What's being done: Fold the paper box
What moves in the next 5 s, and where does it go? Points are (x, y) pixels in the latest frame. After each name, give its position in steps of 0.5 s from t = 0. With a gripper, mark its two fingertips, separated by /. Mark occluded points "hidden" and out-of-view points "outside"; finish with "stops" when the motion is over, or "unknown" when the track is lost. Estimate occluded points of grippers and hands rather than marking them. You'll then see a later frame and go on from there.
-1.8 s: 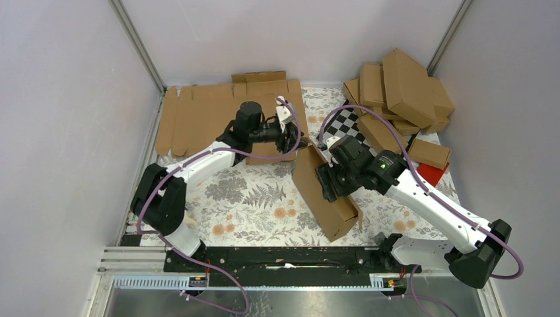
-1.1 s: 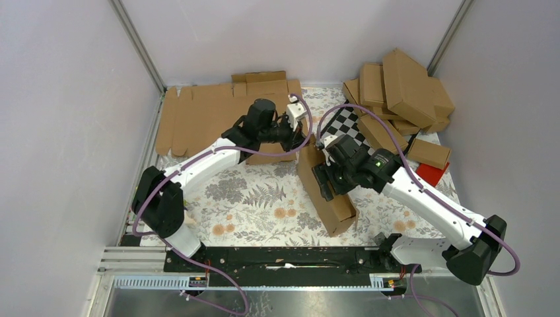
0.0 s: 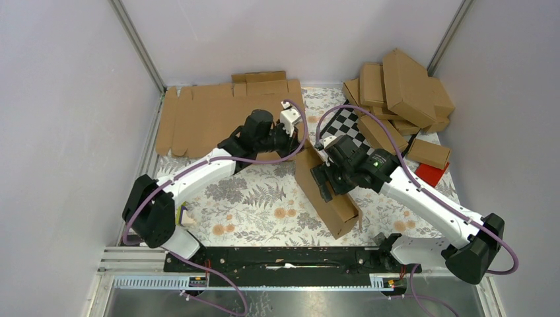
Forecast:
brown cardboard box: (326, 189) (327, 190) (327, 190) (322, 188) (315, 187) stops
robot's left gripper: (304, 147)/(304, 147) (302, 149)/(302, 149) (299, 150)/(299, 150) (286, 153)/(286, 153) (278, 155)/(278, 155) stops
robot's right gripper: (322, 195)/(342, 184) (323, 196)/(343, 185) (324, 195)/(346, 183) (321, 194)/(344, 181) (335, 195)/(361, 185) (350, 195)/(370, 192) (354, 202)/(361, 202) (352, 197)/(354, 197) stops

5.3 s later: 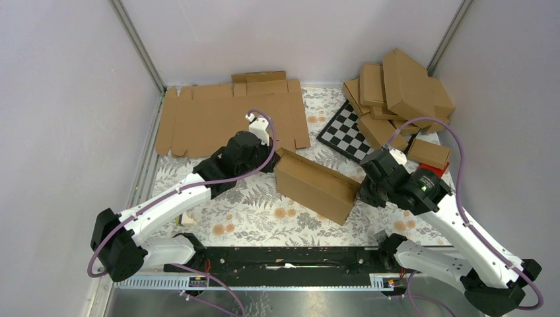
robot's right gripper: (357, 195)/(357, 195) (356, 196)/(357, 196) (359, 196)/(360, 196) (360, 193)/(360, 193) (356, 192)/(366, 195) (345, 190)/(373, 190) (356, 185)/(384, 185) (363, 187)/(376, 188) (365, 189)/(365, 189) stops

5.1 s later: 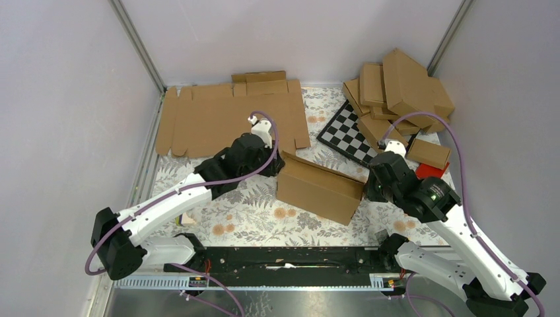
robot's left gripper: (280, 162)/(283, 162) (277, 162)/(281, 163) (276, 163)/(279, 163) (275, 160)/(277, 160) (277, 160)/(277, 160) (280, 158)/(280, 158) (279, 155)/(279, 155) (278, 154)/(278, 154) (276, 159)/(276, 159) (277, 169)/(277, 169) (278, 175)/(278, 175)
robot's right gripper: (364, 188)/(364, 188) (364, 188)/(364, 188) (364, 188)/(364, 188) (363, 187)/(363, 187) (363, 187)/(363, 187) (362, 187)/(362, 187) (361, 185)/(361, 185) (361, 185)/(361, 185) (360, 184)/(360, 184) (360, 184)/(361, 184) (346, 185)/(372, 178)

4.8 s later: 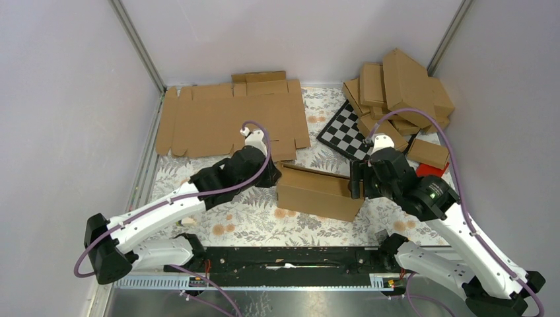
robot's left gripper: (280, 173)/(280, 173) (279, 175)/(279, 175) (282, 176)/(282, 176) (285, 178)/(285, 178) (286, 178)/(286, 178) (286, 178)/(286, 178) (286, 178)/(286, 178) (284, 179)/(287, 179) (283, 166)/(288, 167) (280, 165)/(291, 167) (272, 170)/(285, 173)
robot's right gripper: (349, 185)/(371, 181) (342, 182)/(368, 172) (324, 188)/(344, 170) (309, 191)/(321, 168) (307, 197)/(317, 174) stops

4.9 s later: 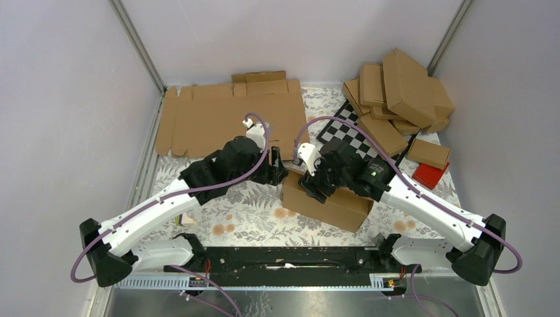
robot's left gripper: (272, 168)/(287, 172) (277, 172)/(286, 175) (285, 173)/(285, 173) (285, 176)/(285, 176) (284, 179)/(286, 180) (275, 169)/(287, 172) (282, 162)/(287, 163) (283, 171)/(286, 171) (283, 176)/(285, 176) (280, 176)/(286, 176) (278, 174)/(288, 174)
robot's right gripper: (308, 193)/(316, 176) (308, 193)/(316, 176) (308, 192)/(316, 176) (307, 193)/(316, 176) (307, 193)/(316, 176) (308, 192)/(316, 176) (308, 192)/(316, 176) (308, 193)/(316, 176) (306, 197)/(318, 173) (304, 186)/(322, 165) (346, 177)/(377, 174)

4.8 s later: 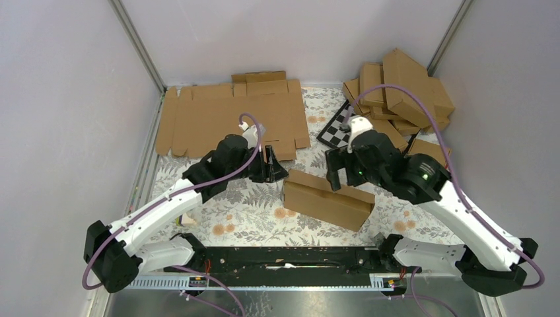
brown cardboard box: (328, 200) (328, 200) (328, 200) (328, 200) (328, 200) (328, 200) (328, 200) (328, 200) (326, 199) (310, 192) (298, 185)
robot's left gripper: (278, 173)/(288, 174) (278, 173)/(289, 174) (273, 170)/(286, 171) (268, 167)/(281, 168) (269, 169)/(282, 170) (272, 168)/(284, 168) (283, 172)/(290, 172) (289, 176)/(294, 175) (283, 175)/(292, 175) (239, 157)/(253, 152) (228, 161)/(242, 153)
robot's right gripper: (327, 176)/(354, 165) (362, 185)/(392, 189) (362, 154)/(389, 164) (371, 168)/(396, 183) (365, 180)/(384, 196) (365, 191)/(381, 206) (368, 200)/(376, 208) (366, 201)/(374, 209) (362, 200)/(375, 209) (344, 191)/(353, 198) (331, 178)/(342, 185)

